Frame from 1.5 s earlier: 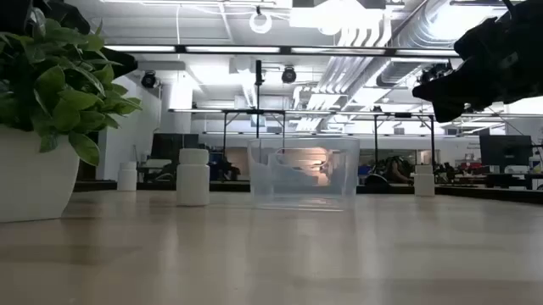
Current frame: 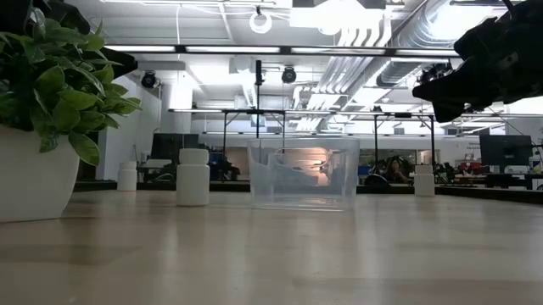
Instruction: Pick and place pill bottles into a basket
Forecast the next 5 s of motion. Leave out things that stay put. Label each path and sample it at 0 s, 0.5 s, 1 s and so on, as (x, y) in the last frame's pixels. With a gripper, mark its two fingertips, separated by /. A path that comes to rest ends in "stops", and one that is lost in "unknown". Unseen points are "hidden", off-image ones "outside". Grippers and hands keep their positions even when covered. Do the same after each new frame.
robot's left gripper: (136, 67)/(132, 60) (136, 67)/(132, 61) (136, 67)/(132, 61) (136, 67)/(132, 60) (137, 67)/(133, 61) (137, 65)/(133, 59) (141, 66)/(138, 57) (143, 57)/(142, 48) (146, 23)/(144, 3) outside outside
robot's right gripper: (413, 92)/(413, 92) (413, 92)/(413, 92) (413, 92)/(413, 92) (413, 92)/(413, 92) (413, 92)/(413, 92) (413, 92)/(413, 92) (401, 94)/(401, 94) (400, 84)/(400, 86) (395, 33)/(395, 48) (374, 31)/(383, 46) (357, 46)/(369, 58)

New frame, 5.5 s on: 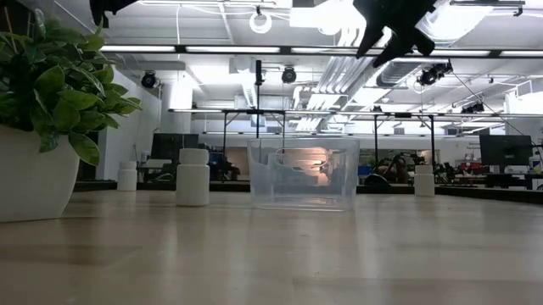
robot's right gripper: (357, 59)/(372, 67) (370, 88)/(386, 93) (393, 108)/(411, 108) (402, 132)/(422, 128) (409, 150)/(431, 144) (410, 164)/(433, 158) (410, 175)/(432, 169) (416, 178)/(437, 171) (415, 178)/(436, 172) stops

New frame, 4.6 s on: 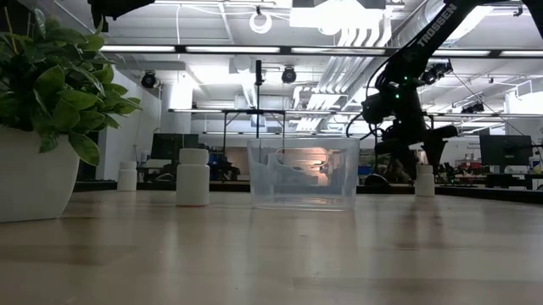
white pill bottle: (424, 180) (426, 180) (428, 180) (423, 176) (404, 160) (385, 139) (356, 115) (324, 85) (292, 55) (278, 47) (291, 72)
robot's right gripper: (416, 178)/(434, 172) (418, 177)/(432, 173) (420, 177)/(432, 173) (414, 170)/(425, 168) (397, 153)/(409, 153) (382, 131)/(394, 133) (349, 111)/(360, 117) (307, 76)/(315, 87) (286, 43)/(292, 57) (270, 28)/(276, 42) (280, 50)/(287, 62)

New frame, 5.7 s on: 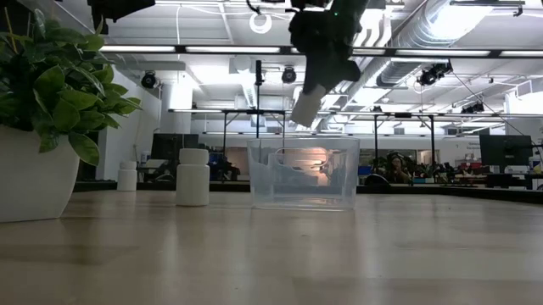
white pill bottle: (308, 106) (323, 125) (327, 147) (329, 159) (331, 170) (333, 180) stops
robot's left gripper: (157, 2)/outside (157, 3)/outside (157, 4)/outside (157, 4)/outside (157, 4)/outside (157, 4)/outside (157, 4)/outside (157, 3)/outside (159, 32)/(161, 12) (130, 63)/(126, 46) (132, 73)/(130, 71)
robot's right gripper: (307, 94)/(315, 101) (321, 116)/(327, 120) (325, 137)/(330, 140) (326, 154)/(330, 155) (328, 165)/(332, 165) (332, 161)/(337, 162) (318, 133)/(324, 137) (325, 80)/(325, 90) (343, 43)/(342, 55) (375, 23)/(374, 35) outside

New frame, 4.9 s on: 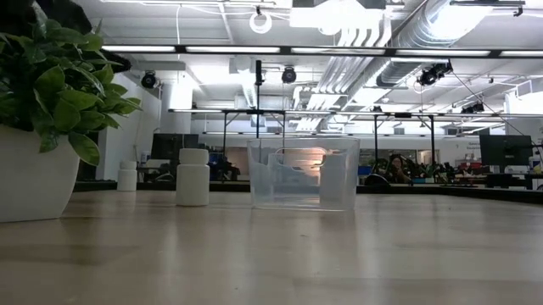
robot's left gripper: (130, 70)/(129, 68) (133, 75)/(132, 73) (138, 81)/(135, 75) stops
robot's right gripper: outside outside outside/(480, 12) outside outside outside outside outside outside outside outside

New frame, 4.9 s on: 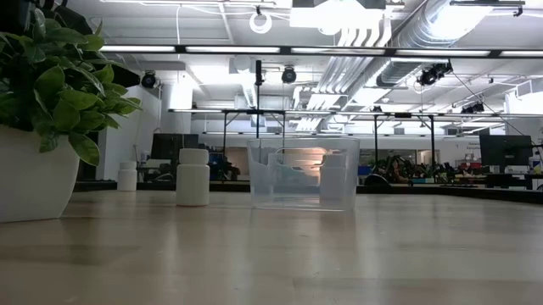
white pill bottle: hidden hidden hidden hidden (528, 122) (398, 88) (287, 62) (271, 64) (268, 59) (276, 58) (276, 81)
robot's right gripper: outside outside outside outside outside/(534, 98) (367, 60)/(376, 76) (292, 35)/(302, 51) (278, 45)/(287, 58) (276, 40)/(283, 50) (283, 42)/(290, 49) (281, 68)/(288, 74)

